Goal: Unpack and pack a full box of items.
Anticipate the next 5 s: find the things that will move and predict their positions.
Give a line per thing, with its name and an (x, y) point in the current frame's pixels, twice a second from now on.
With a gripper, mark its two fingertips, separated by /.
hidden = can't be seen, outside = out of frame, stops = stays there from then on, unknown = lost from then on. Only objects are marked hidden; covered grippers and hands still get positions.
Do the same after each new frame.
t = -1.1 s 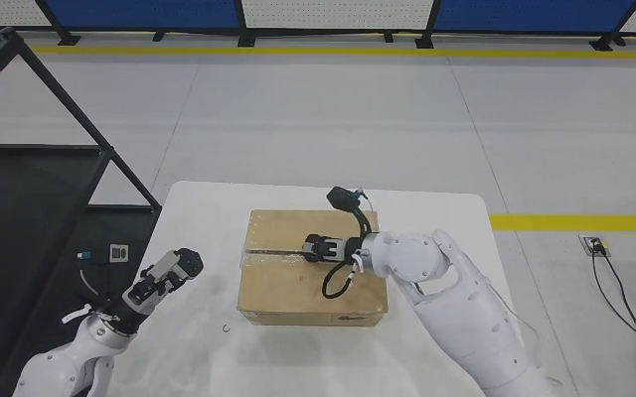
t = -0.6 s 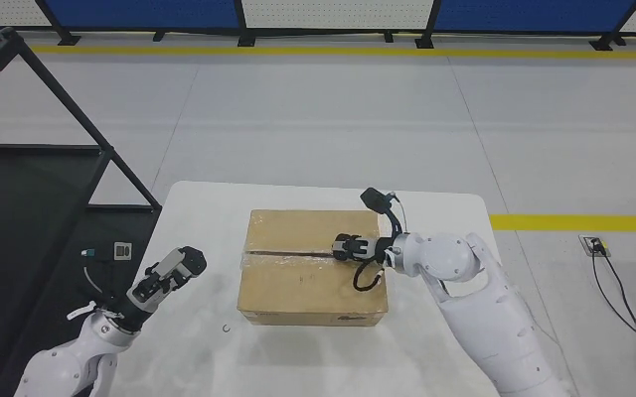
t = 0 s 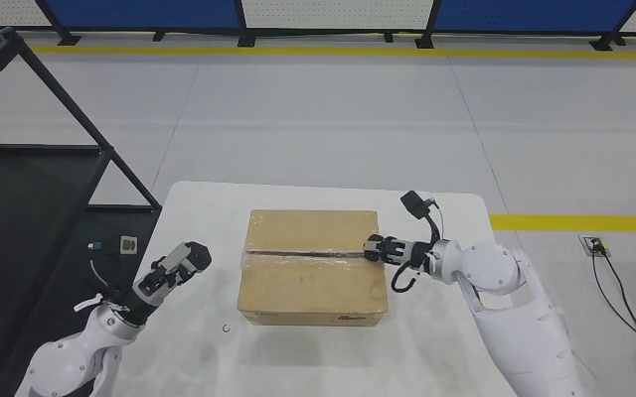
robot's left gripper: (205, 248)/(185, 245) (206, 247)/(188, 244) (210, 247)/(193, 243) (209, 249)/(193, 245) (195, 250)/(173, 247) (180, 257)/(152, 256) (172, 270)/(140, 272) (162, 283)/(124, 288) (162, 289)/(124, 293) (181, 291)/(150, 296) (175, 279)/(142, 282)
robot's right gripper: (363, 244)/(363, 244) (380, 242)/(380, 242) (388, 244)/(388, 244) (383, 236)/(383, 236) (338, 251)/(338, 251) (307, 249)/(307, 249) (278, 248)/(279, 248) (255, 250)/(256, 250) (243, 241)/(243, 241) (304, 221)/(304, 221) (380, 215)/(387, 218)

